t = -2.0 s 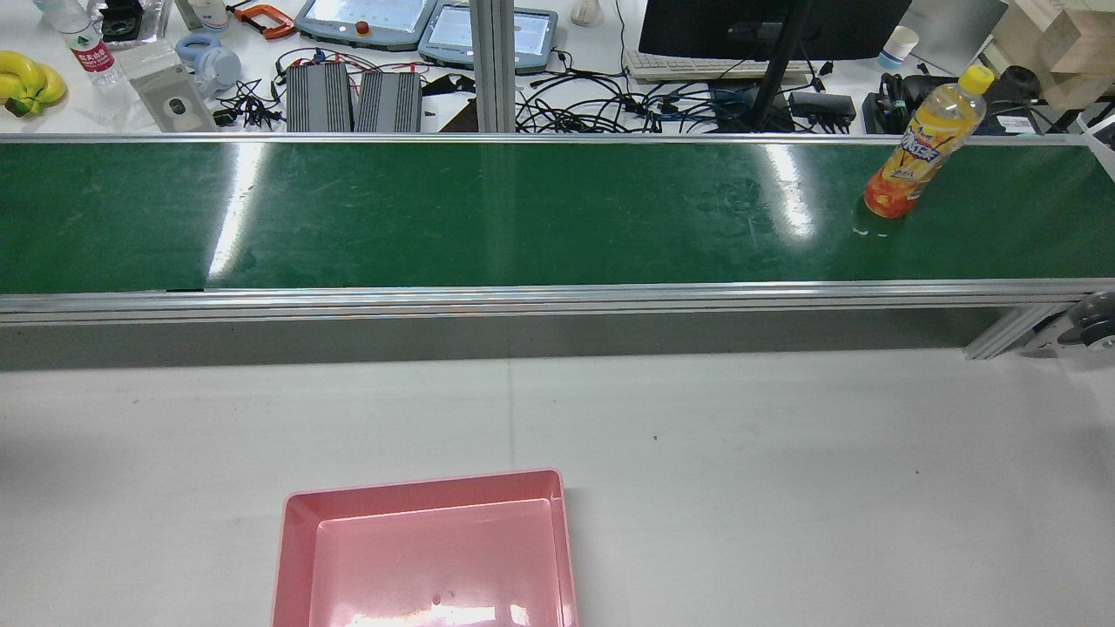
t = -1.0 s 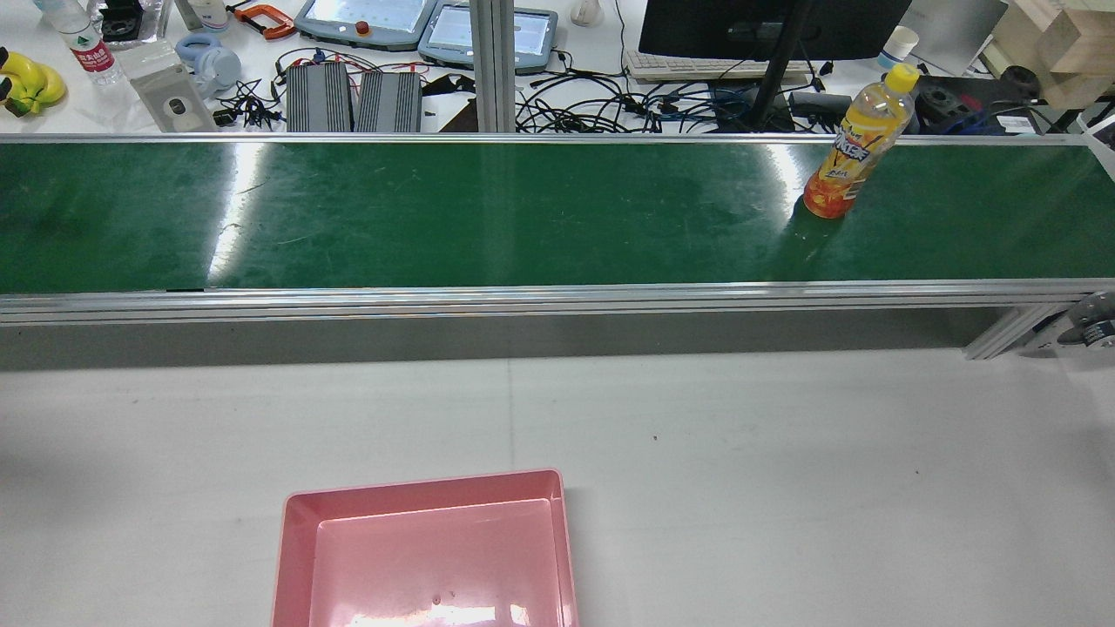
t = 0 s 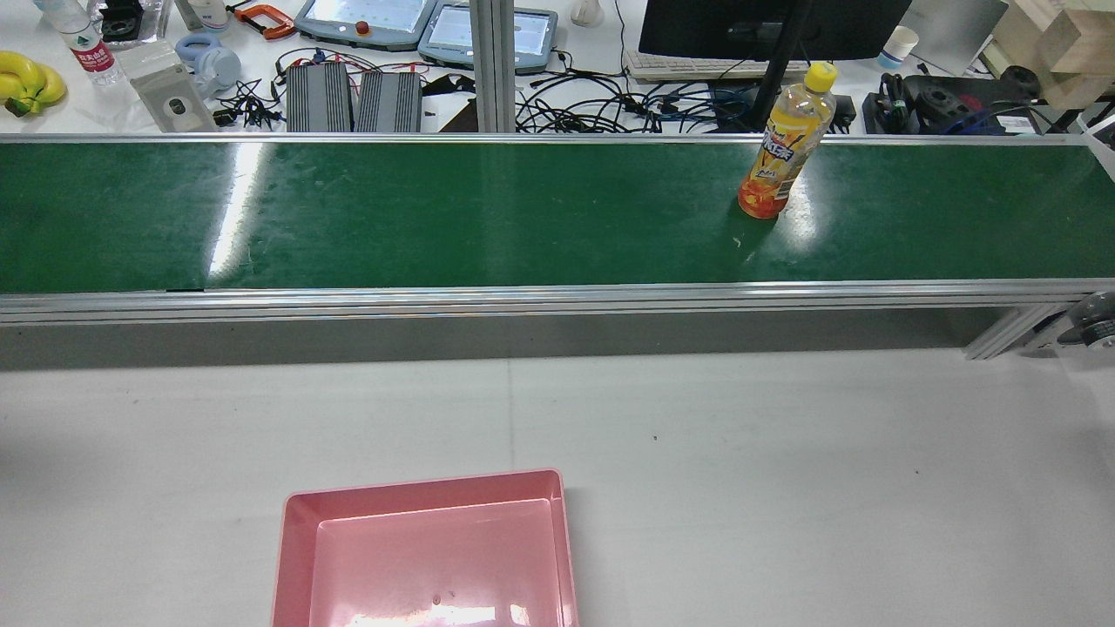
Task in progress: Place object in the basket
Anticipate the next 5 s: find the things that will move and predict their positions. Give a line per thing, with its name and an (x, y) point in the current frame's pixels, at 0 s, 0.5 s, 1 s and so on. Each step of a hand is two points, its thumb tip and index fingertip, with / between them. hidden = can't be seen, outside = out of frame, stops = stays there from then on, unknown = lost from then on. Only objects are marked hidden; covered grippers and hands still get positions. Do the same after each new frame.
orange drink bottle with yellow cap: (786, 145) (750, 145) (717, 145) (681, 144) (644, 143) (608, 143) (571, 143) (533, 143) (494, 142) (455, 141) (416, 141)
robot's left hand: outside outside outside outside outside outside outside outside outside outside (38, 55)

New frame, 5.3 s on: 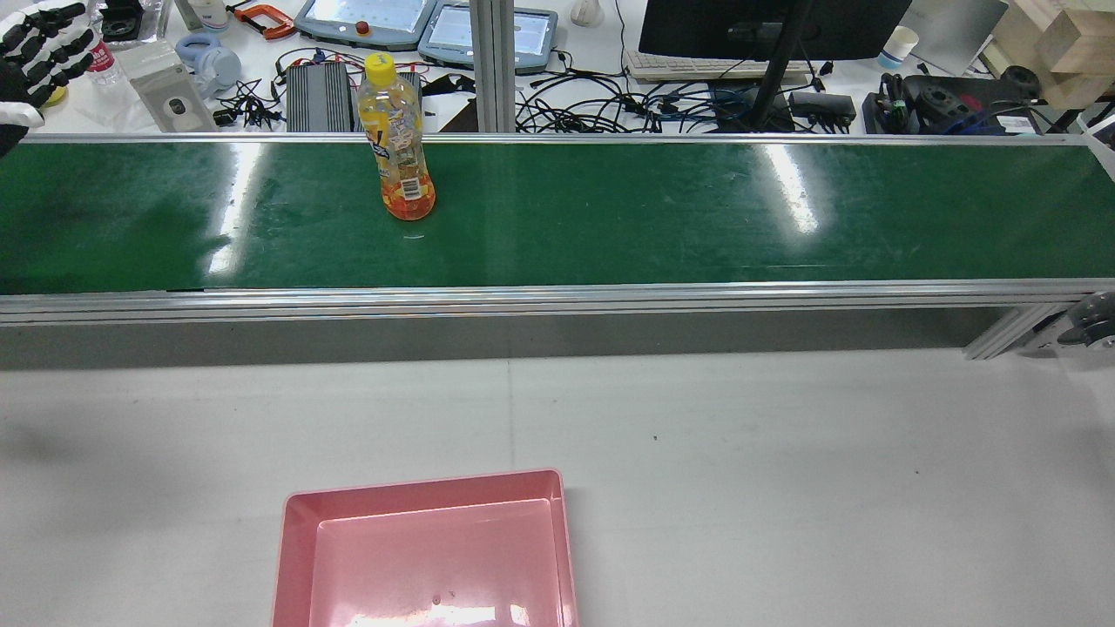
orange drink bottle with yellow cap: (395, 141) (356, 139) (316, 139) (276, 139) (237, 138) (199, 138) (181, 138) (189, 133) (271, 166) (409, 322) (466, 433)
robot hand: (40, 120)/(82, 7) (79, 129)/(110, 16) (108, 141)/(139, 19) (140, 165)/(178, 46) (156, 164)/(196, 51) (169, 153)/(211, 45) (196, 127)/(219, 73) (225, 110)/(235, 89) (309, 146)/(324, 128) (451, 315)/(474, 290) (513, 444)/(545, 397)

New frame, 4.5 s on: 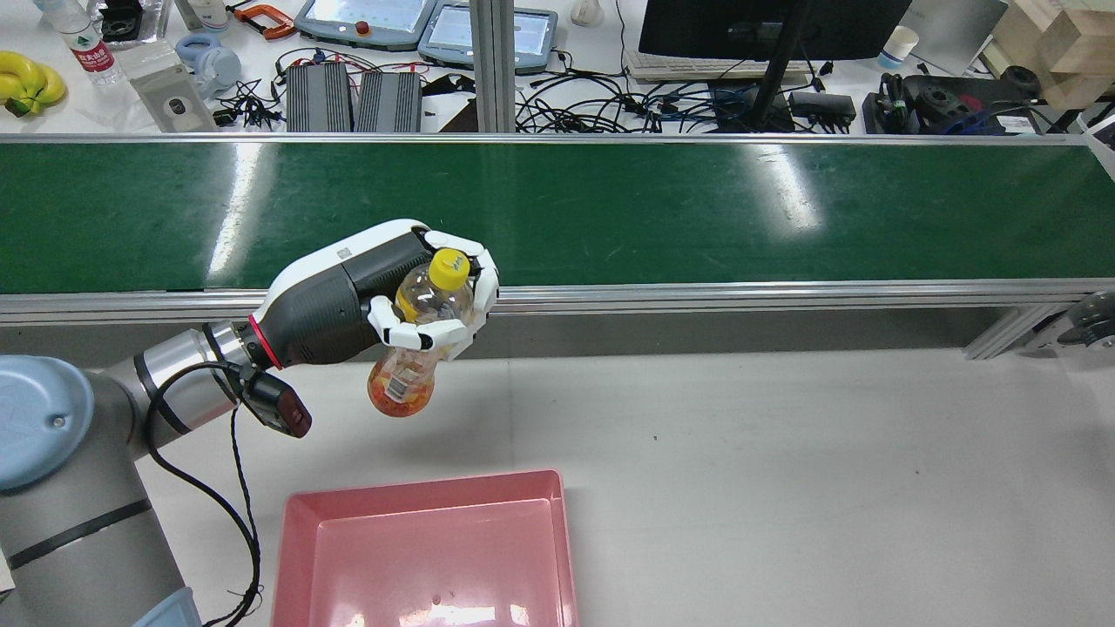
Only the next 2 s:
orange drink bottle with yellow cap: (420, 334) (469, 440) (479, 510) (490, 580) (497, 625)
robot hand: (462, 329)/(486, 303) (515, 452)/(549, 402) (497, 512)/(569, 403) (478, 572)/(589, 404) (465, 613)/(603, 404)

